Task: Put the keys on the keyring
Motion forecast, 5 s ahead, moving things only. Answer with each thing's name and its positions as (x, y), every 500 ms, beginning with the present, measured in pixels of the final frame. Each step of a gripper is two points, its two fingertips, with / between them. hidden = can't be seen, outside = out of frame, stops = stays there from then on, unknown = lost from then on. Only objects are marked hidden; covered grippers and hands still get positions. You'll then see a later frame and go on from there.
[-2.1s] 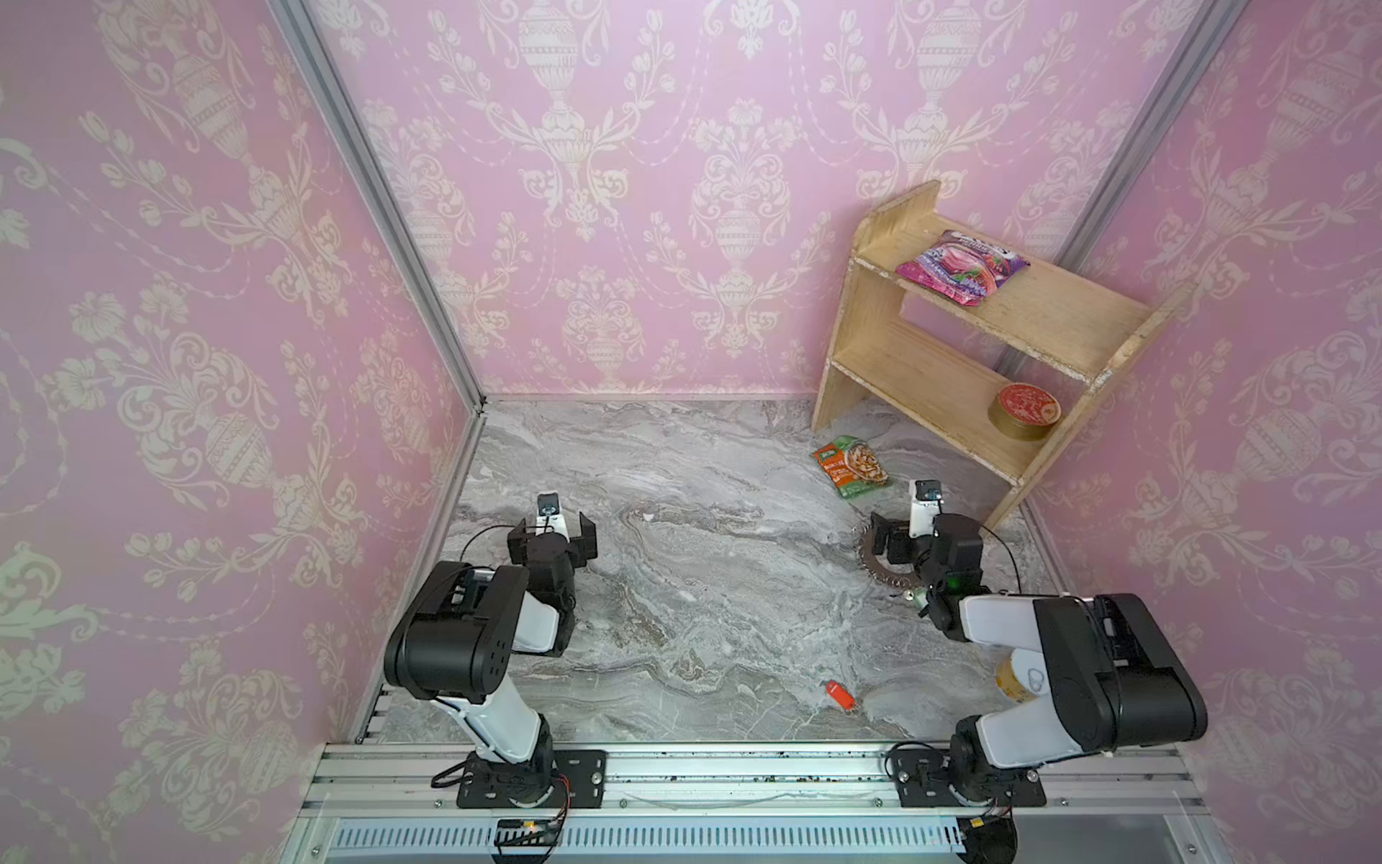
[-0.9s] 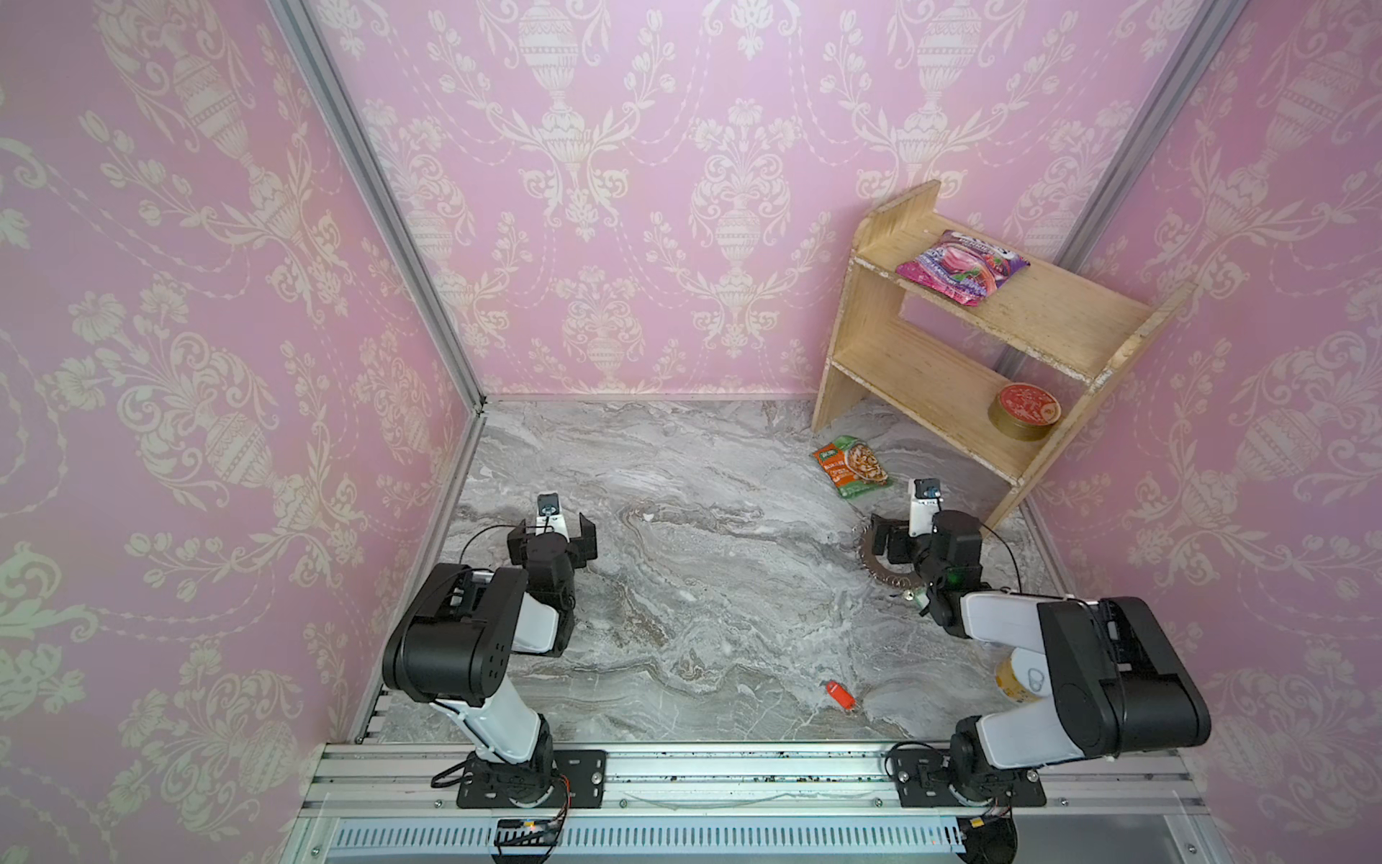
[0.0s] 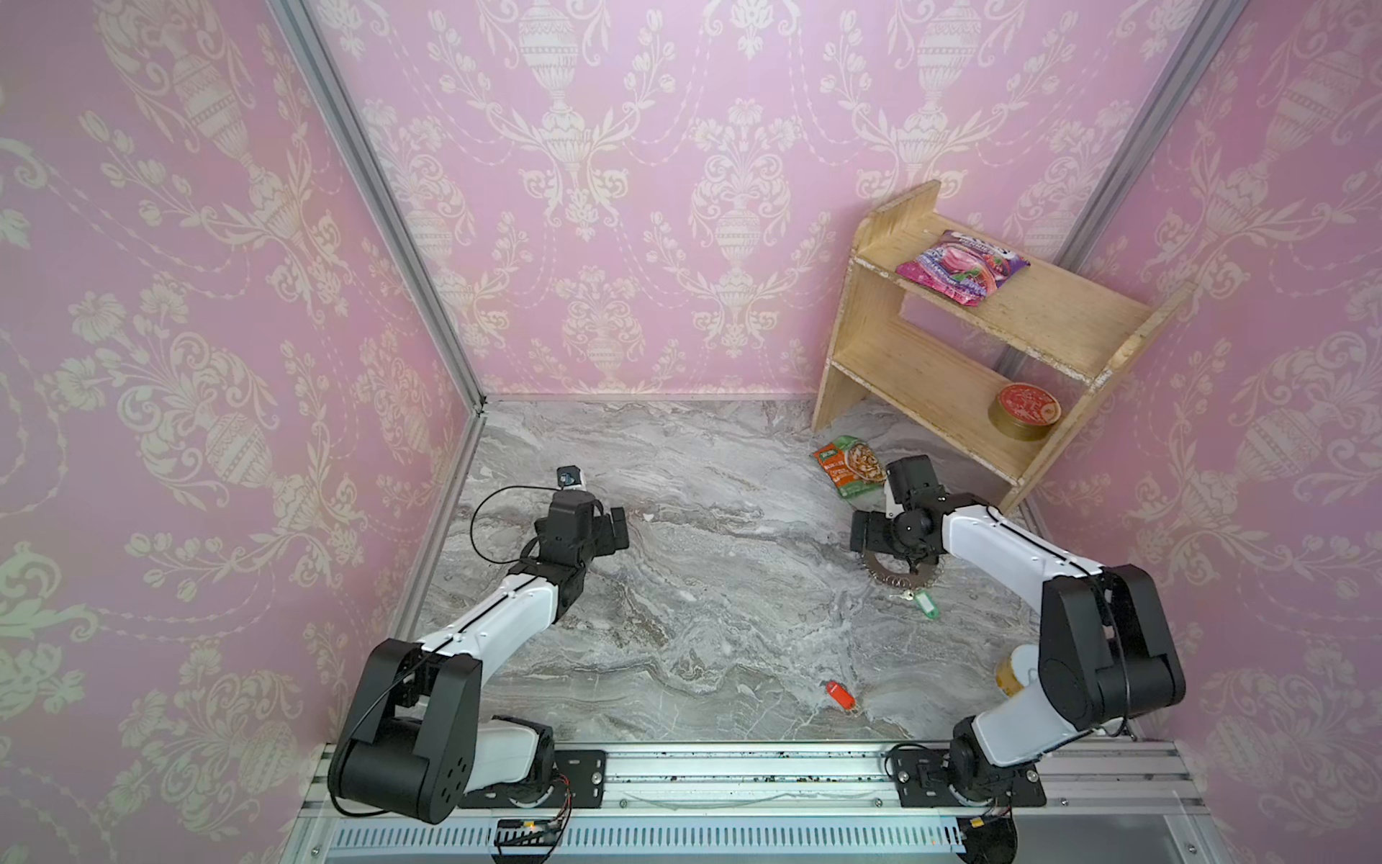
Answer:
metal keyring disc: (901, 557) (898, 557) (857, 557) (795, 563) (740, 570) (699, 576) (696, 580) (676, 600) (681, 604) (687, 608) (693, 613)
key with green tag: (922, 603) (922, 603) (907, 592) (847, 584) (796, 582) (757, 581) (752, 583) (732, 596) hidden hidden hidden
robot's left gripper: (565, 521)/(617, 514) (570, 523)/(621, 515) (569, 526)/(621, 518) (564, 526)/(616, 517) (549, 533)/(603, 521) (548, 535)/(602, 521) (548, 538)/(602, 525) (573, 542)/(621, 536) (629, 566)/(661, 568) (652, 570)/(672, 572) (658, 601)/(670, 602)
robot's right gripper: (852, 539)/(903, 548) (829, 543)/(878, 550) (781, 552)/(829, 554) (678, 573)/(724, 561) (649, 607)/(695, 585) (707, 554)/(752, 537) (682, 567)/(723, 547) (681, 588)/(722, 562) (721, 627)/(772, 610) stops

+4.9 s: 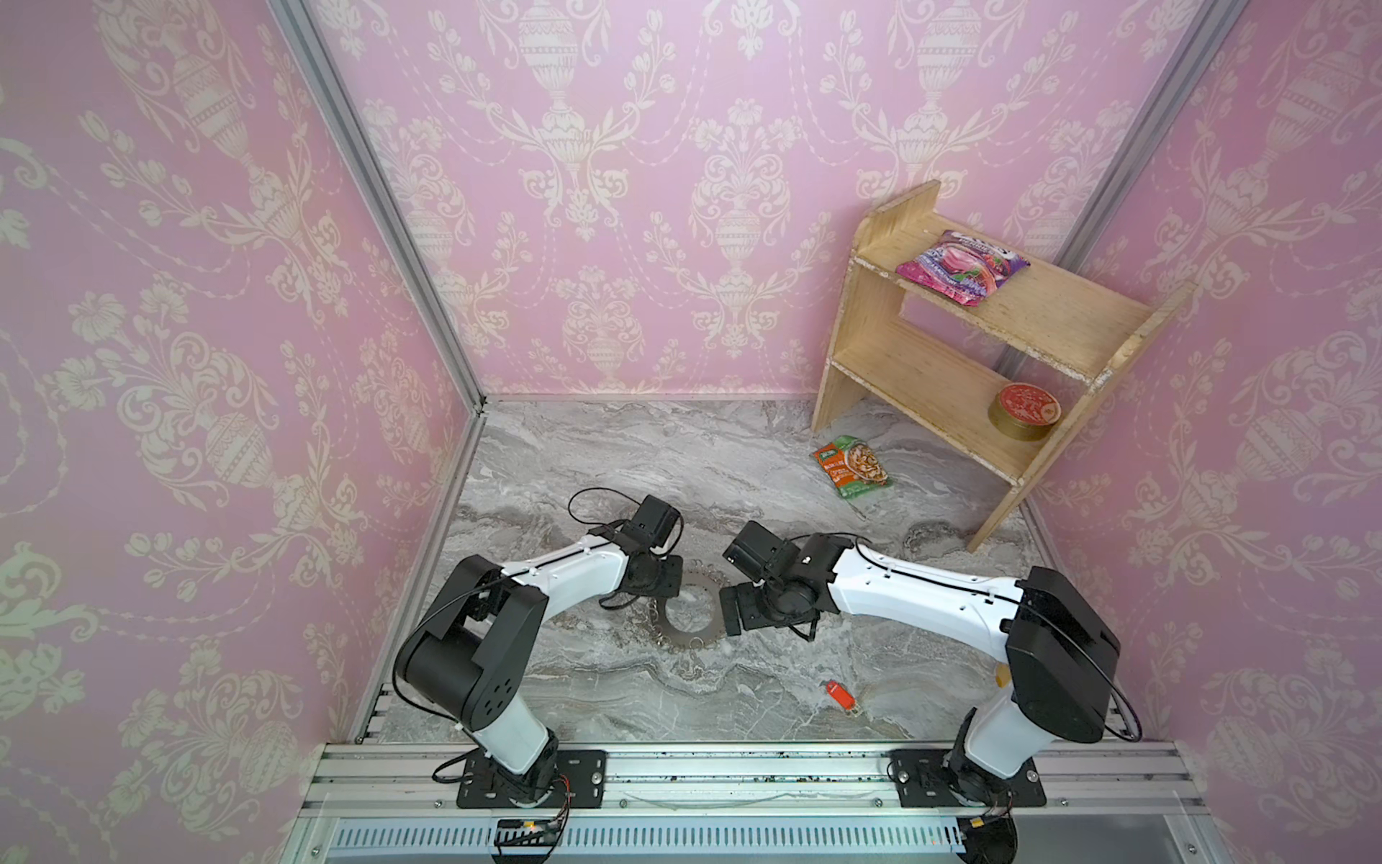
metal keyring disc: (691, 611) (698, 618) (700, 620) (700, 620) (700, 620) (700, 620) (700, 620) (700, 619) (699, 617) (697, 616) (665, 596)
key with green tag: hidden hidden hidden hidden (745, 592) (745, 592) (745, 592) (745, 592) (745, 592) (743, 594) (719, 610)
robot's left gripper: (659, 585)/(672, 586) (643, 644)/(664, 643) (633, 642)/(646, 640) (656, 621)/(670, 621) (655, 620)/(674, 621) (660, 623)/(676, 623) (659, 620)/(672, 620) (660, 624)/(669, 625) (659, 623)/(660, 623) (660, 614)/(660, 614) (694, 577)/(694, 577)
robot's right gripper: (727, 619)/(781, 611) (725, 629)/(778, 621) (724, 621)/(775, 610) (724, 622)/(774, 607) (733, 625)/(783, 607) (738, 628)/(787, 610) (744, 626)/(793, 609) (746, 626)/(795, 609) (745, 624)/(794, 608) (745, 620)/(793, 604) (761, 591)/(807, 567)

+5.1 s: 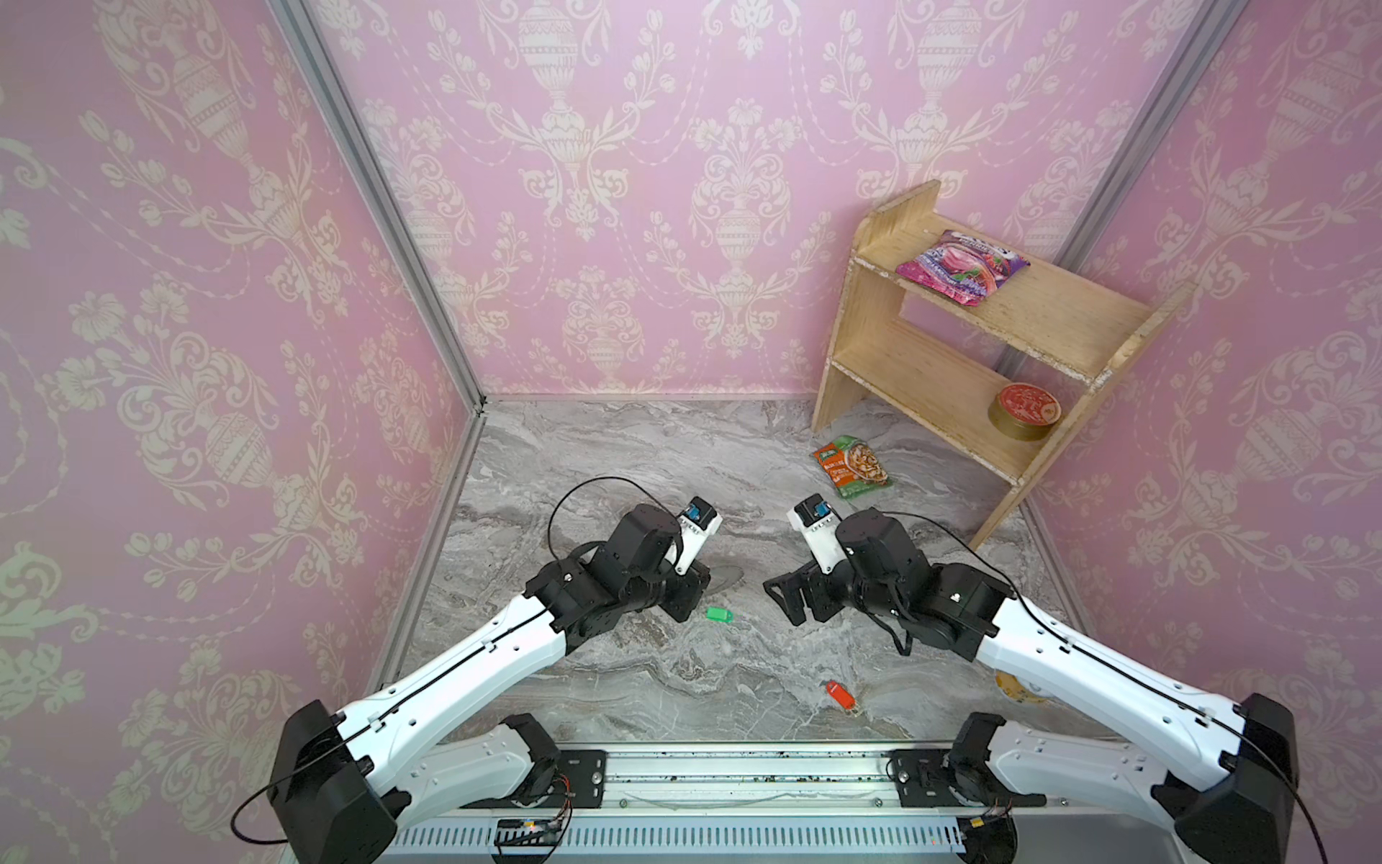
metal keyring disc: (659, 592) (690, 603) (720, 615) (751, 626) (751, 630) (752, 636) (756, 652) (764, 637) stops
key with green tag: (715, 613) hidden hidden hidden hidden (706, 626) hidden hidden hidden (747, 680) hidden
robot's left gripper: (707, 573)/(708, 573) (746, 581)/(746, 581) (751, 589)/(751, 590) (754, 593)/(754, 593) (749, 601)/(749, 601) (748, 605)/(748, 605) (747, 602)/(747, 602) (757, 572)/(759, 597) (768, 579)/(769, 593) (772, 584)/(772, 585) (763, 591)/(763, 592)
robot's right gripper: (766, 585)/(811, 555) (790, 576)/(817, 529) (780, 600)/(785, 562) (776, 606)/(776, 581) (772, 609)/(771, 591) (762, 608)/(761, 598) (764, 602)/(764, 602) (773, 592)/(773, 592) (774, 585)/(774, 585) (776, 586)/(776, 586) (784, 574)/(790, 551)

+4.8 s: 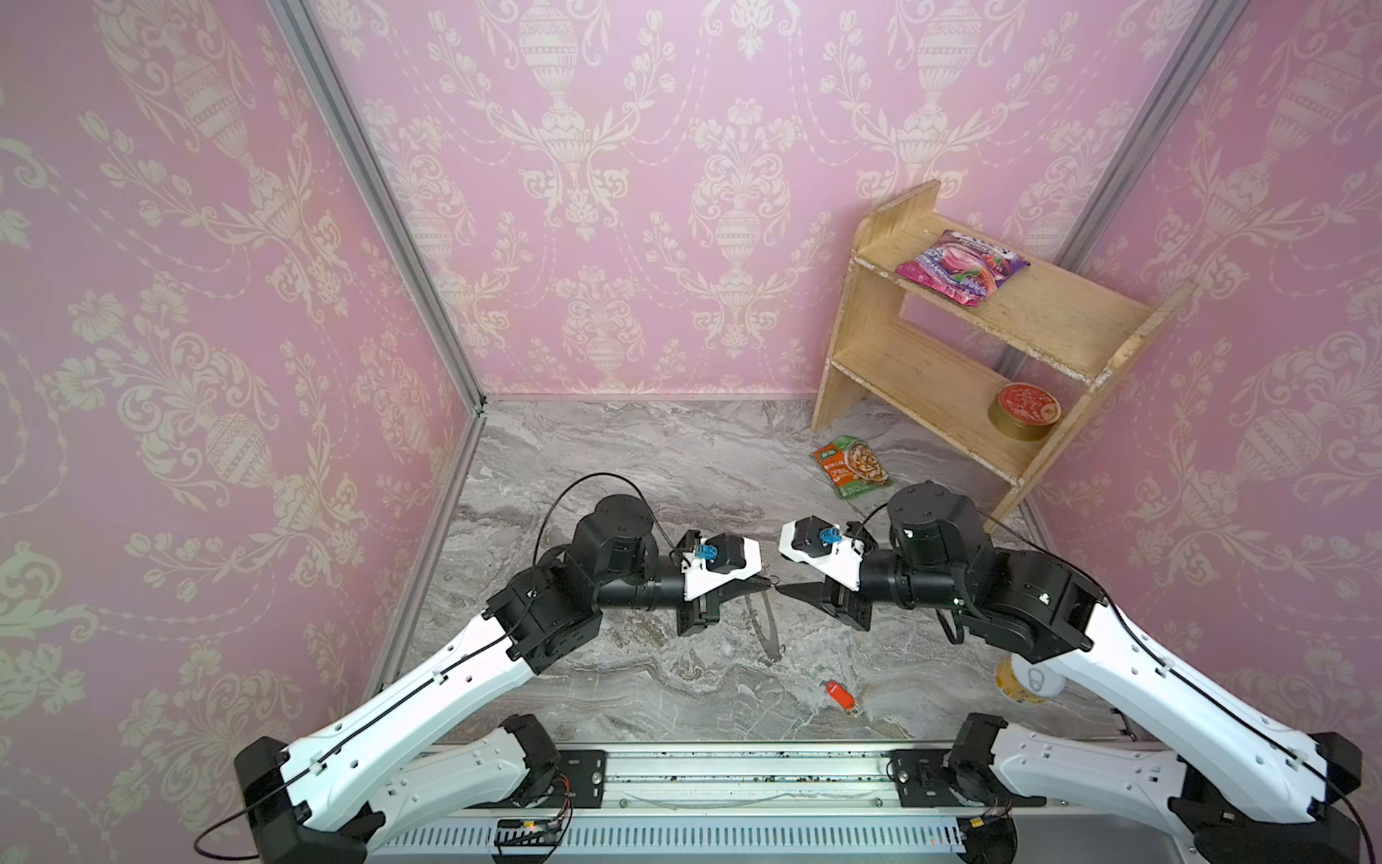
metal keyring disc: (762, 620) (760, 652) (759, 641) (758, 629) (758, 628) (768, 663) (761, 643) (763, 637) (764, 621) (759, 614) (756, 609)
key with green tag: hidden (771, 713) hidden hidden hidden (764, 747) hidden hidden hidden hidden (713, 654)
robot's left gripper: (768, 586)/(768, 586) (763, 595)/(763, 595) (765, 601)/(765, 601) (768, 607)/(768, 607) (764, 609)/(764, 610) (760, 619)/(760, 619) (757, 616)/(757, 617) (765, 609)/(765, 609) (770, 602)/(770, 602) (761, 592)/(761, 592) (758, 584)/(758, 584)
robot's right gripper: (779, 584)/(785, 556) (780, 592)/(785, 560) (777, 607)/(780, 581) (772, 603)/(773, 590) (771, 600)/(771, 600) (776, 561)/(784, 539) (787, 601)/(790, 576) (777, 616)/(778, 596) (774, 617)/(774, 599) (780, 621)/(780, 602) (778, 603)/(778, 603)

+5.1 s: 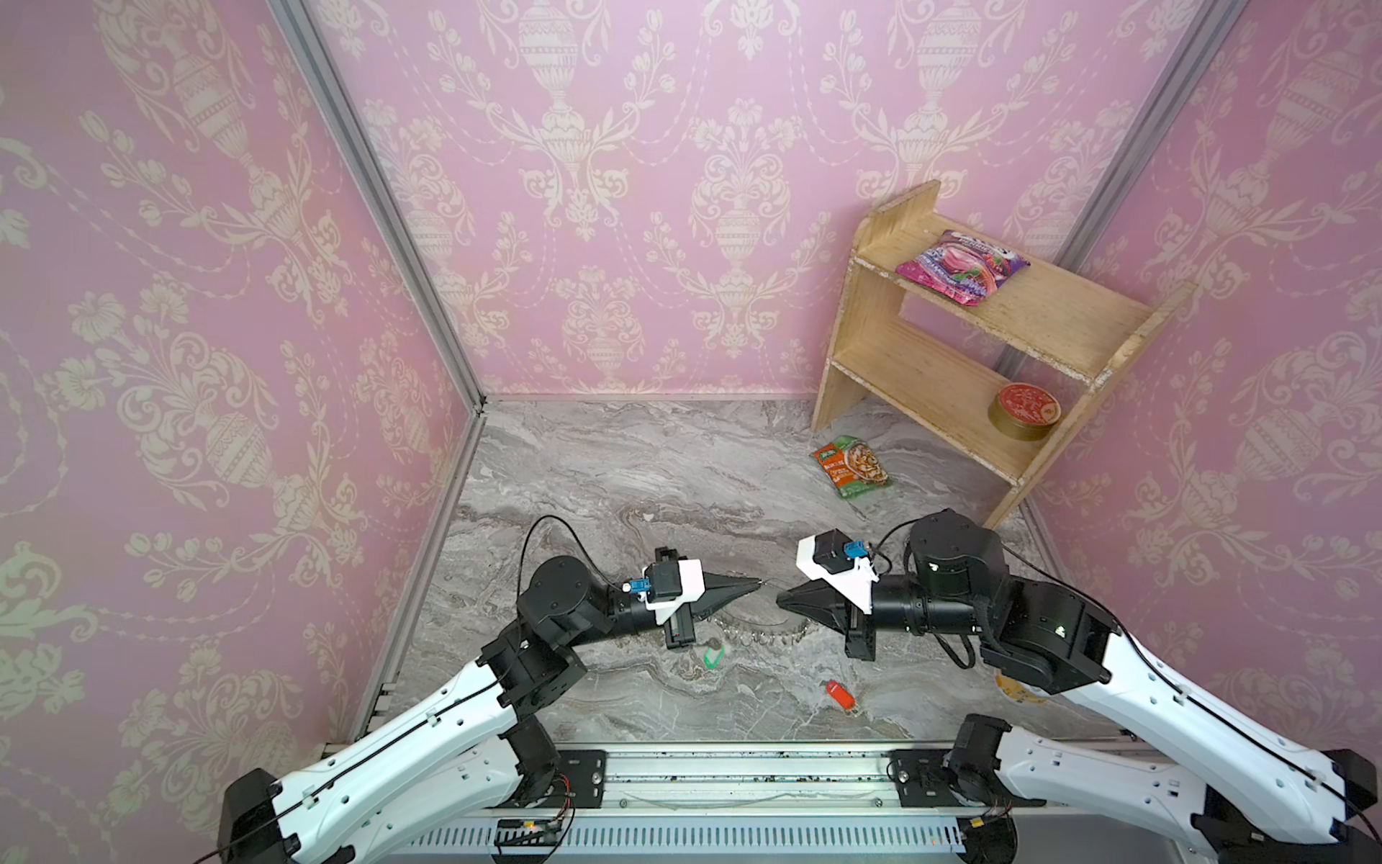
metal keyring disc: (756, 607) (762, 616) (784, 635) (786, 639) (783, 641) (775, 645) (777, 665) (785, 682) (795, 696) (770, 671) (745, 641)
key with green tag: (713, 654) (747, 670) hidden hidden (743, 661) (741, 685) (739, 684) (737, 686) (735, 696) (724, 692) (713, 683)
robot's left gripper: (758, 582)/(758, 583) (752, 576)/(752, 577) (773, 604)/(773, 605) (777, 609)/(777, 609) (777, 608)/(777, 608) (776, 601)/(776, 610) (768, 585)/(770, 600) (768, 571)/(772, 590) (715, 553)/(734, 580) (694, 551)/(720, 579) (677, 552)/(706, 580)
robot's right gripper: (778, 602)/(778, 602) (777, 633)/(778, 607) (797, 619)/(798, 599) (785, 612)/(785, 605) (785, 611)/(785, 611) (786, 606)/(786, 606) (795, 590)/(795, 590) (791, 577)/(793, 572) (769, 672)/(799, 659) (723, 660)/(761, 654) (717, 637)/(750, 625)

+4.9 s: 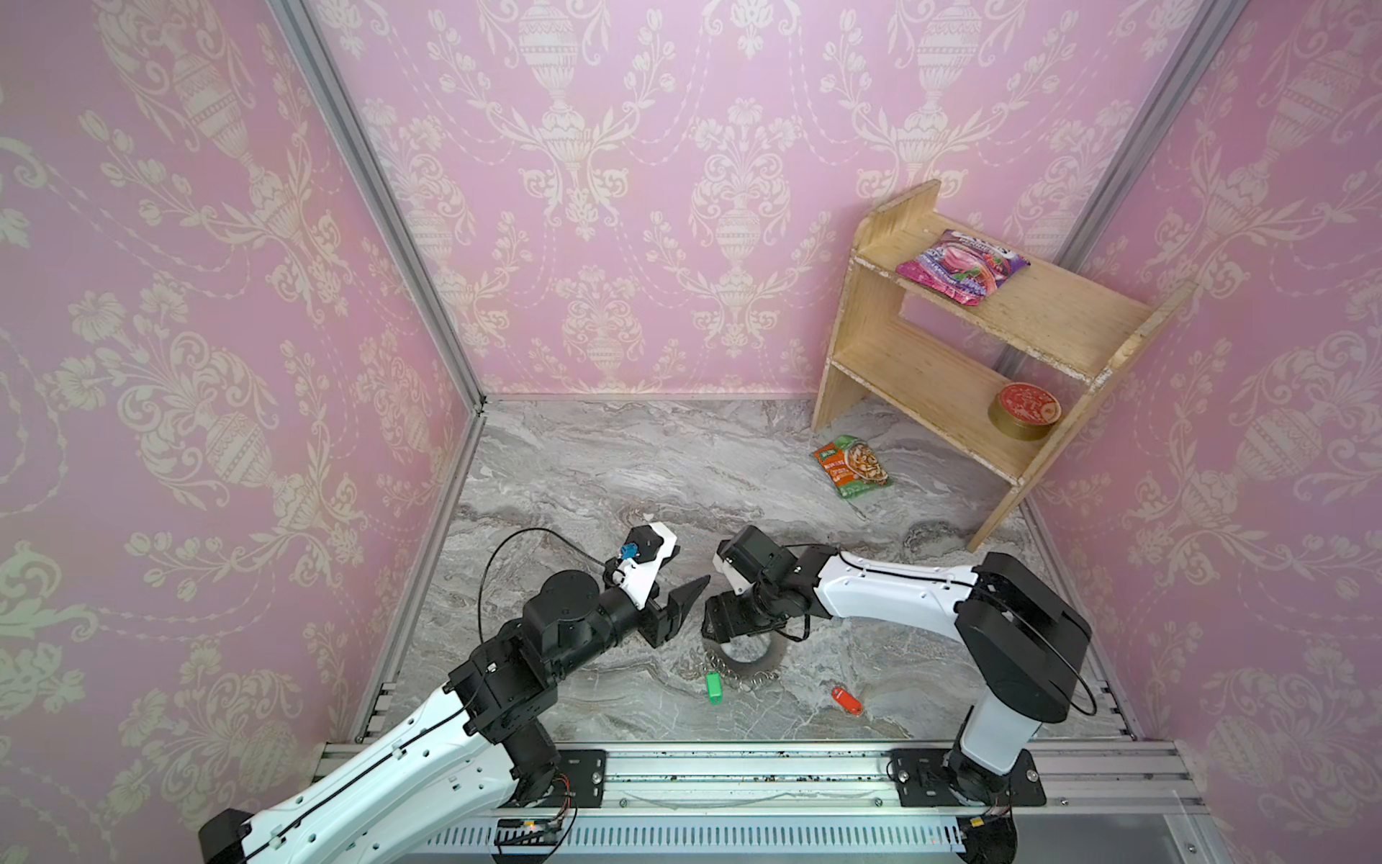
metal keyring disc: (745, 642) (743, 639) (743, 639) (743, 639) (743, 639) (746, 638) (747, 637) (747, 635) (747, 633) (773, 645) (771, 608)
key with green tag: (713, 683) (713, 683) (713, 683) (713, 683) (713, 683) (713, 677) (713, 676) (713, 674) (713, 672) hidden (754, 683)
robot's left gripper: (679, 551)/(708, 579) (682, 556)/(711, 581) (682, 556)/(711, 581) (679, 555)/(709, 581) (676, 556)/(706, 582) (674, 556)/(704, 582) (672, 556)/(703, 583) (670, 558)/(701, 584) (670, 558)/(701, 584) (691, 567)/(717, 595) (748, 572)/(761, 598)
robot's right gripper: (703, 633)/(739, 625) (773, 686)/(798, 680) (768, 671)/(785, 669) (764, 673)/(776, 665) (770, 674)/(778, 666) (773, 670)/(777, 667) (769, 671)/(775, 665) (775, 672)/(782, 665) (773, 664)/(773, 664) (777, 612)/(777, 612) (795, 598)/(795, 598)

